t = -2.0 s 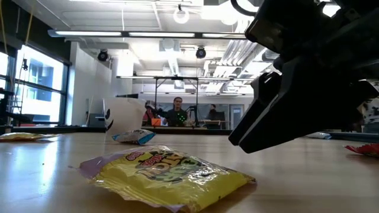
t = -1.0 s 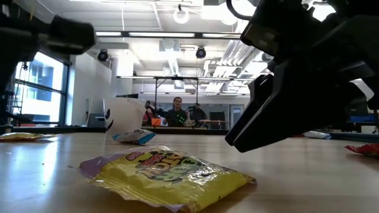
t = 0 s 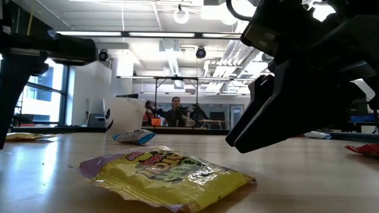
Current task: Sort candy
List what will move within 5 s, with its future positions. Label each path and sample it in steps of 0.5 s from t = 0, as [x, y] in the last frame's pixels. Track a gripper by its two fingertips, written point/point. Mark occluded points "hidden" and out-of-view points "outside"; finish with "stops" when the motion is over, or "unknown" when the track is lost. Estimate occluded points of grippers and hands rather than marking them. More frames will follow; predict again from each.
robot's right gripper: [237, 148]/[229, 143] [237, 148]/[229, 143] [237, 148]/[229, 143] [237, 148]/[229, 143] [237, 148]/[229, 143] [237, 148]/[229, 143] [238, 149]/[229, 143] [238, 149]/[229, 143] [238, 149]/[229, 143] [234, 145]/[226, 140] [229, 109]/[218, 114]

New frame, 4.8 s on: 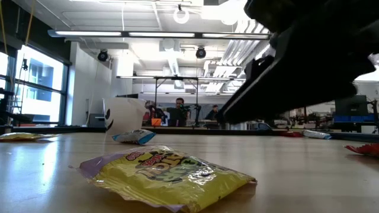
yellow Sour Patch candy packet: [166, 177] [166, 177] [166, 177] [159, 175] [152, 163] [181, 123] [320, 7] hidden hidden hidden hidden
robot's left gripper: outside outside outside [104, 47]/[69, 36] [151, 9]/outside [146, 12]/[131, 2] [142, 9]/outside [163, 32]/[155, 27] [178, 49]/[178, 47] [183, 44]/[185, 43] [180, 51]/[183, 50]
robot's right gripper: [226, 120]/[217, 120] [227, 96]/[214, 105] [194, 136]/[186, 132] [200, 171]/[190, 157] [191, 181]/[188, 173] [213, 129]/[212, 129] [336, 11]/[335, 12] outside outside outside outside

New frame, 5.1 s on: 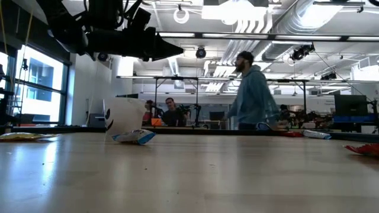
robot's left gripper: [180, 52]/[183, 51] [179, 55]/[182, 54] [177, 64]/[179, 64] [170, 71]/[170, 71] [162, 80]/[162, 80] [160, 81]/[160, 81] [159, 83]/[159, 83] [159, 86]/[159, 86] [158, 88]/[158, 88] stops
robot's right gripper: outside outside outside [280, 68]/[280, 68] [254, 85]/[254, 85] [266, 108]/[269, 109] [297, 122]/[305, 119] [300, 131]/[308, 126] [303, 134]/[309, 132] [293, 131]/[294, 131] [291, 124]/[293, 123]

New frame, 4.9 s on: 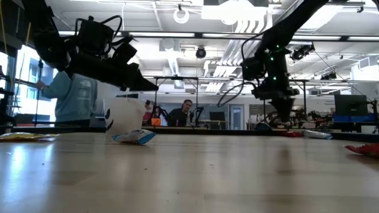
white and blue wrapped candy: [318, 135] [318, 135] [318, 135] [320, 135] [316, 135] [316, 135] [319, 135] [320, 135] [313, 133] [267, 118] [199, 88]
robot's left gripper: [158, 89]/[158, 89] [158, 89]/[158, 89] [158, 90]/[158, 90] [158, 91]/[158, 91] [157, 92]/[157, 92] [157, 92]/[157, 92] [157, 92]/[157, 92] [157, 92]/[157, 92] [157, 92]/[157, 92] [159, 90]/[159, 90] [164, 83]/[164, 83]
robot's right gripper: [284, 122]/[286, 122] [305, 128]/[312, 123] [301, 129]/[308, 125] [305, 137]/[313, 132] [295, 139]/[303, 137] [310, 131]/[305, 130] [314, 135]/[306, 133] [313, 137]/[308, 134] [309, 139]/[307, 138] [258, 119]/[258, 119] [192, 75]/[192, 75]

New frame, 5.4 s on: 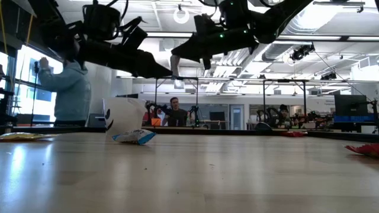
white and blue wrapped candy: [175, 66] [172, 63] [169, 59] [169, 61] [165, 59] [143, 33] [110, 20] hidden hidden hidden hidden
robot's left gripper: [168, 73]/[172, 74] [168, 71]/[173, 72] [170, 70]/[172, 70] [171, 71]/[171, 71] [168, 79]/[168, 79] [139, 49]/[139, 49] outside outside outside stops
robot's right gripper: [172, 54]/[172, 54] [171, 51]/[171, 51] [169, 45]/[169, 45] [169, 46]/[171, 49] [177, 44]/[181, 50] [188, 69]/[189, 69] [182, 76]/[182, 76] stops

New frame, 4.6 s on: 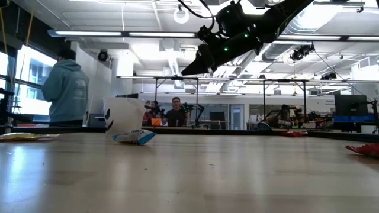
red candy packet: [367, 150] [367, 150] [367, 150] [367, 150] [367, 150] [367, 150] [367, 150] [364, 150] [342, 147] [268, 130] [204, 82]
robot's left gripper: outside outside outside [66, 26]/[66, 26] [165, 72]/[165, 72] [176, 99]/[176, 99] [179, 97]/[179, 97] [179, 98]/[179, 98] [172, 100]/[172, 100] [170, 97]/[170, 97] [156, 84]/[156, 84]
robot's right gripper: [182, 74]/[182, 74] [183, 75]/[183, 75] [183, 76]/[183, 76] [183, 71]/[183, 71] [227, 90]/[227, 90] [268, 121]/[269, 122] [347, 125]/[338, 133] outside/[359, 155] [338, 144]/[332, 144] [253, 126]/[253, 126] [194, 76]/[194, 76]

